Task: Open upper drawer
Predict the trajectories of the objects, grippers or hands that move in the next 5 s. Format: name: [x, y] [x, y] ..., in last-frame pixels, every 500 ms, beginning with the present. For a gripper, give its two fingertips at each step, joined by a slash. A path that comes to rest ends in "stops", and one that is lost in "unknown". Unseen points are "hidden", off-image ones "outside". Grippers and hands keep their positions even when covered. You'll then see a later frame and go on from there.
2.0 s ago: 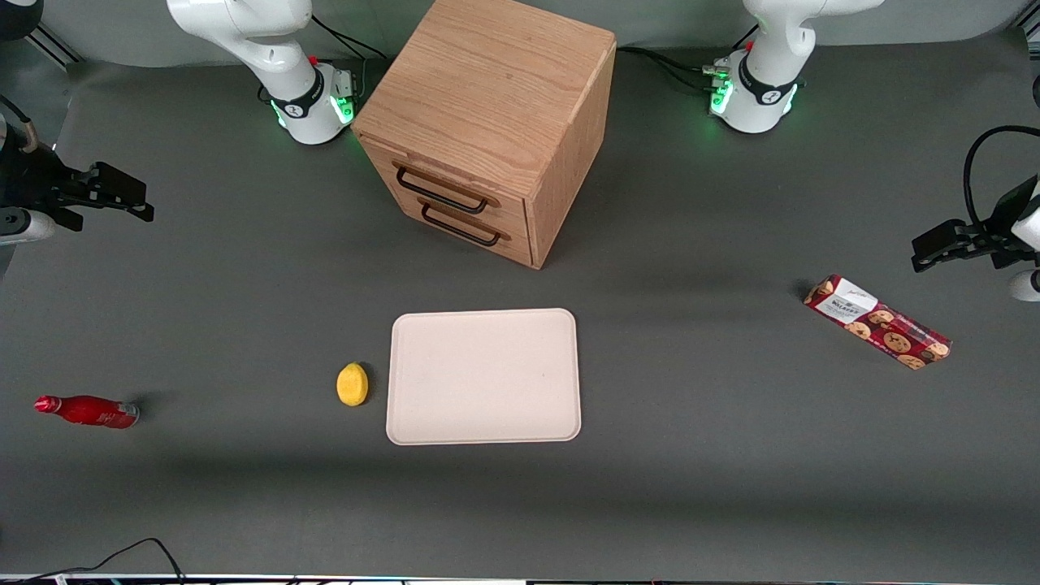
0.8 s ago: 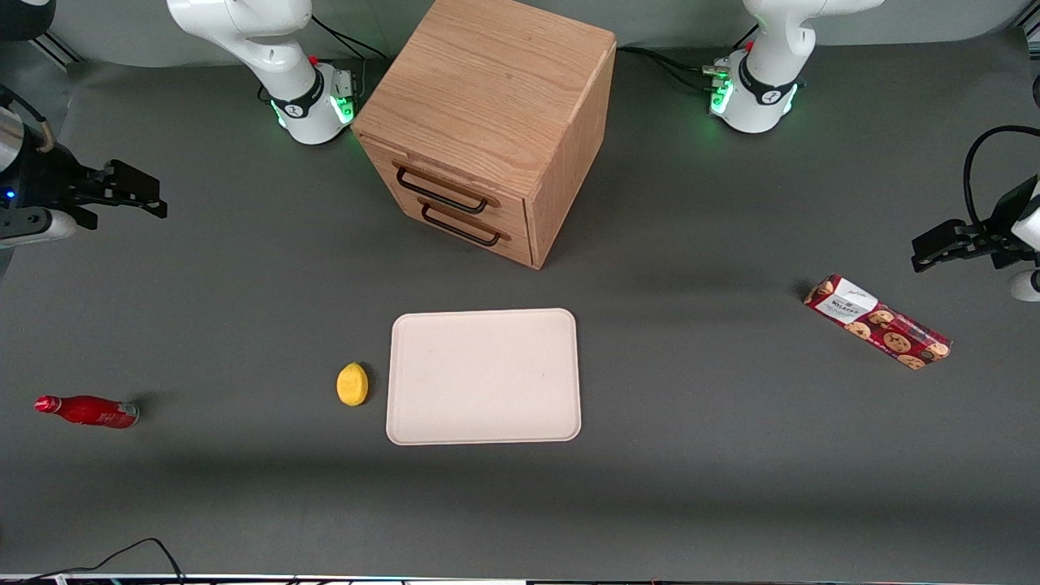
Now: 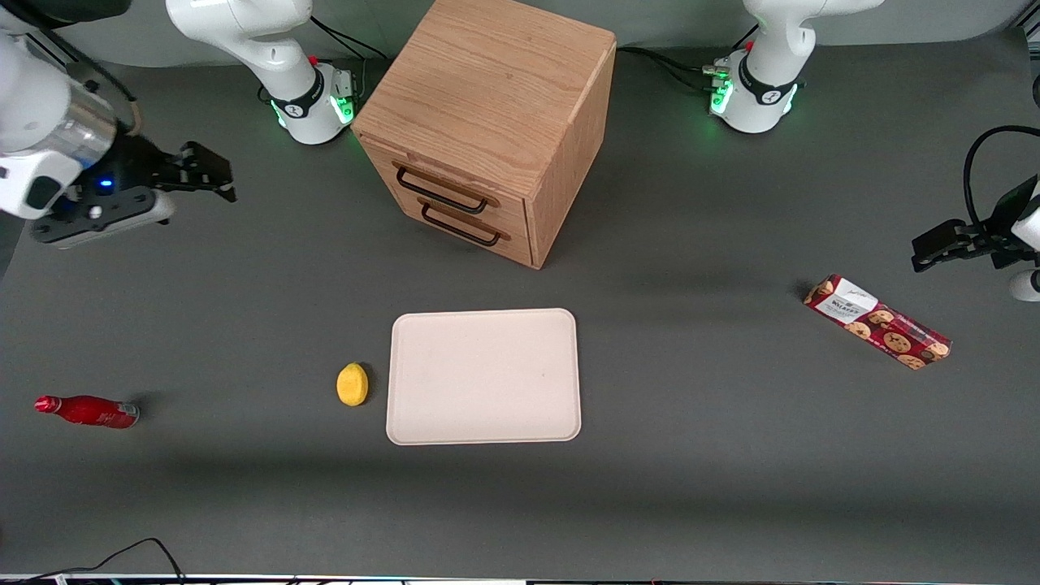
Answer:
upper wooden drawer with black handle: [483, 123] [483, 123] [483, 123] [483, 123] [483, 123] [483, 123] [483, 123] [483, 123] [483, 123] [476, 135] [467, 151]
gripper: [170, 218]/[232, 197] [262, 216]/[315, 187] [323, 223]/[367, 188] [369, 222]/[409, 186] [392, 221]/[429, 185] [402, 220]/[437, 184] [407, 221]/[438, 182] [412, 227]/[441, 188] [415, 232]/[444, 193] [408, 244]/[436, 205] [400, 262]/[430, 224]

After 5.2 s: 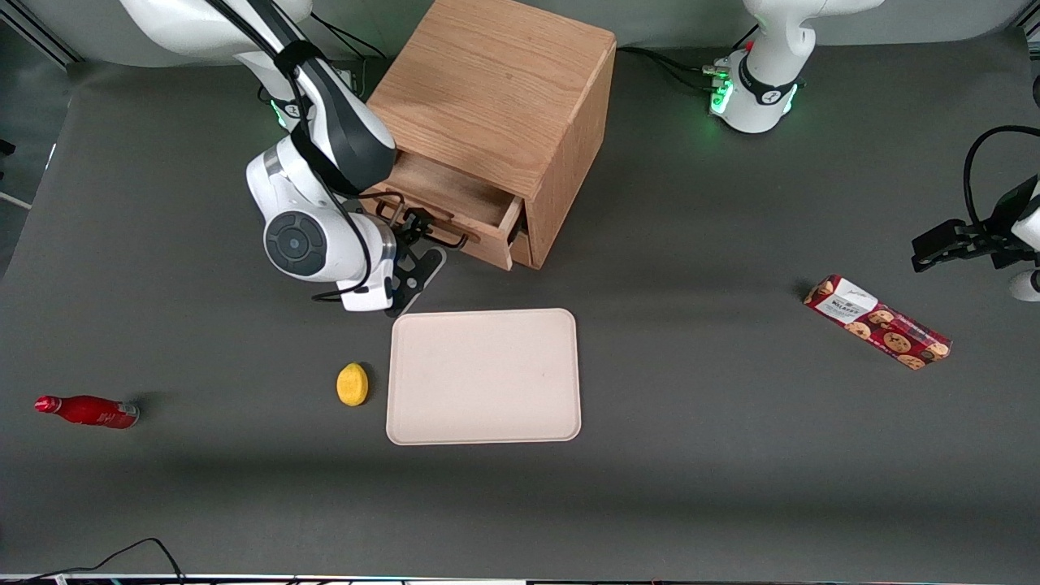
upper wooden drawer with black handle: [463, 158] [454, 173] [446, 187] [438, 202] [432, 214] [427, 222] [424, 228] [421, 234] [418, 239] stops
gripper: [396, 269]/[426, 231] [389, 285]/[418, 247] [375, 298]/[404, 259] [363, 311]/[392, 272] [357, 323]/[386, 285] [352, 330]/[380, 292] [349, 335]/[377, 298] [341, 343]/[369, 305] [335, 347]/[363, 309] [331, 346]/[361, 303] [287, 330]/[324, 279]

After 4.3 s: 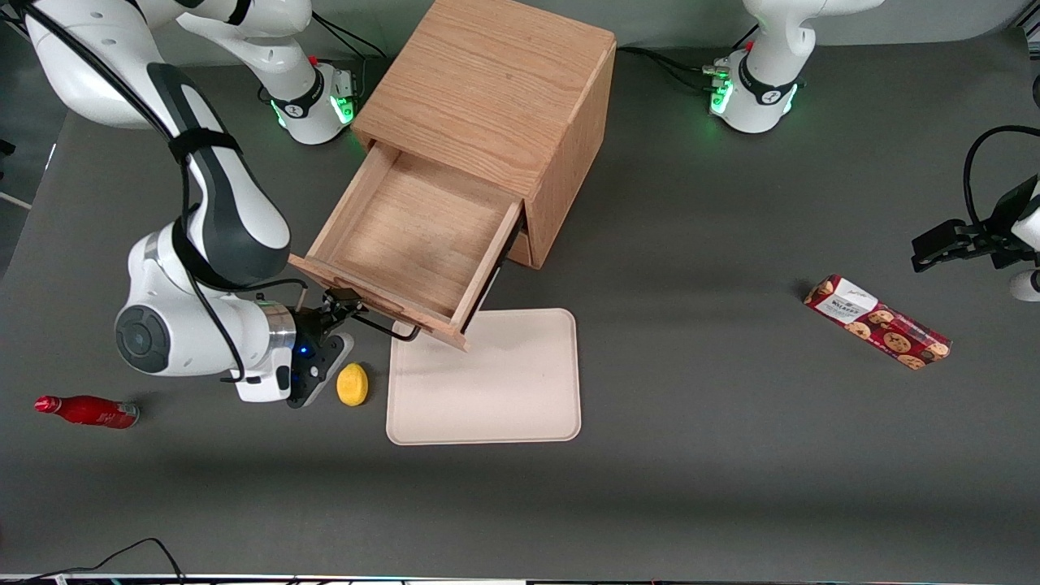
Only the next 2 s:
gripper: [334, 350]/[363, 310] [317, 340]/[349, 294] [248, 291]/[293, 243] [159, 258]/[217, 238] [132, 244]/[191, 232]

